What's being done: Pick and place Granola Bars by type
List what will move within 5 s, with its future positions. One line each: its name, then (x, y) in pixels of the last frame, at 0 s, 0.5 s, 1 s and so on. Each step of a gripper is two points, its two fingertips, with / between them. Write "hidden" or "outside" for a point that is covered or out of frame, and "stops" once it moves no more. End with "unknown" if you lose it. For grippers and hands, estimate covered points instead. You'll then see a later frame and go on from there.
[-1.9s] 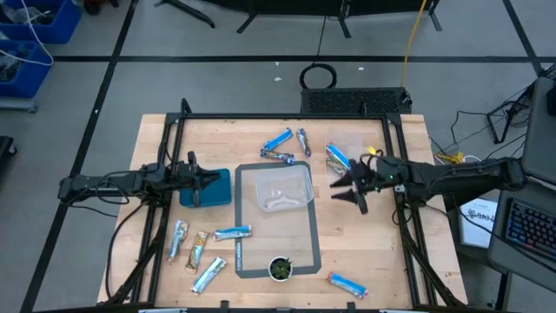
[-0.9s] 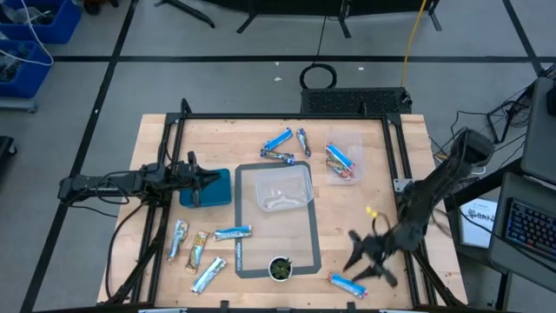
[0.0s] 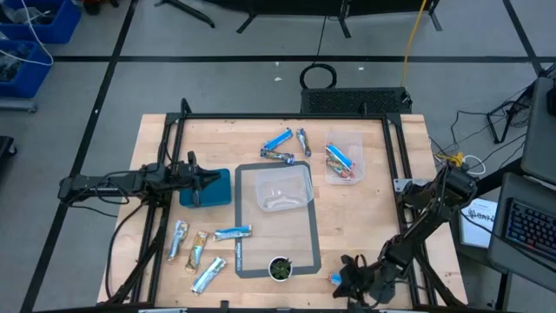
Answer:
light blue granola bar: (348, 284) (349, 277) (349, 270) hidden (355, 243) (355, 243) (355, 243) (355, 243) (355, 243) (355, 243) (353, 238)
robot's right gripper: (333, 296)/(333, 296) (340, 280)/(340, 280) (341, 253)/(341, 253) (335, 233)/(335, 233) (342, 222)/(342, 222) (340, 215)/(340, 215) (339, 205)/(339, 205) (349, 207)/(349, 207) (358, 231)/(358, 231) (354, 248)/(354, 247) (354, 252)/(356, 249)

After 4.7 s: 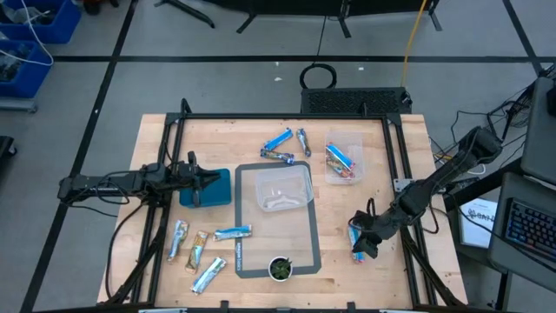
light blue granola bar: (355, 243) (352, 235) (349, 226) stops
robot's right gripper: (353, 251)/(354, 248) (357, 250)/(360, 246) (351, 235)/(353, 231) (347, 238)/(347, 236) (356, 225)/(357, 224) (355, 223)/(356, 222) (356, 227)/(359, 222) (348, 229)/(353, 221) (347, 228)/(352, 223) (350, 227)/(350, 226) (349, 228)/(349, 228)

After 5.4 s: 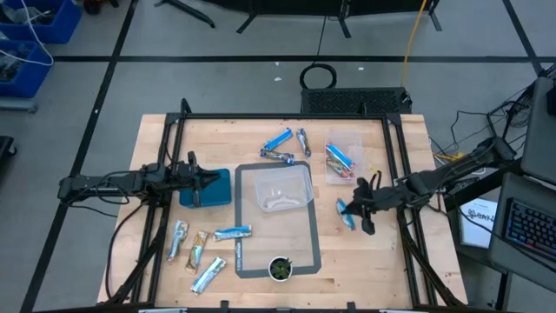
light blue granola bar: (346, 215) (342, 215) (345, 217) (344, 207) (341, 178) (348, 150) (356, 130) (354, 134) (350, 142) (348, 150) (347, 156)
robot's right gripper: (342, 210)/(342, 210) (336, 204)/(336, 204) (346, 222)/(346, 222) (341, 204)/(341, 204) (340, 174)/(340, 174) (348, 145)/(348, 144) (356, 128)/(356, 127) (354, 129)/(354, 129) (350, 138)/(350, 138) (348, 145)/(348, 145) (344, 151)/(344, 151)

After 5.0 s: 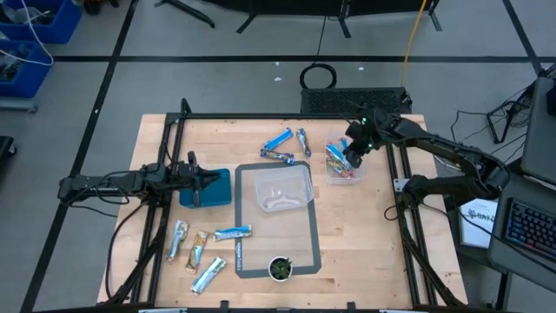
robot's right gripper: (344, 151)/(344, 151) (344, 164)/(344, 164) (346, 149)/(346, 149) (345, 143)/(345, 143) (347, 146)/(347, 146) (351, 146)/(351, 146) (346, 146)/(347, 145) (344, 147)/(347, 142) (343, 147)/(347, 142) (343, 148)/(345, 143) (347, 169)/(347, 165)

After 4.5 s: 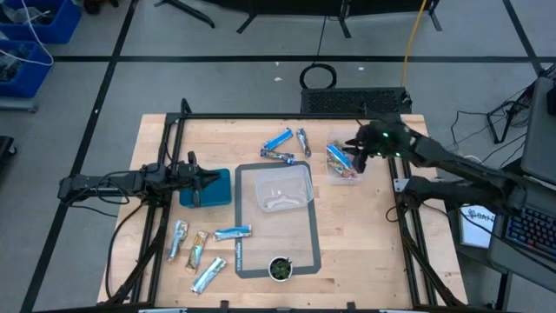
robot's right gripper: (343, 148)/(345, 143) (347, 169)/(347, 165) (345, 183)/(344, 178) (344, 189)/(344, 183) (351, 190)/(351, 184) (354, 189)/(354, 183) (352, 194)/(351, 188) (352, 201)/(351, 195) stops

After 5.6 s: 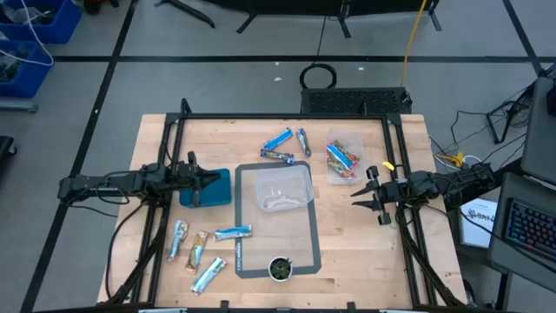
robot's left gripper: (221, 174)/(221, 176) (220, 172)/(220, 175) (216, 160)/(217, 163) (233, 122)/(235, 124) (265, 113)/(266, 115) (271, 130)/(272, 132) (270, 140)/(273, 143) (269, 137)/(274, 144) (268, 142)/(273, 149) stops

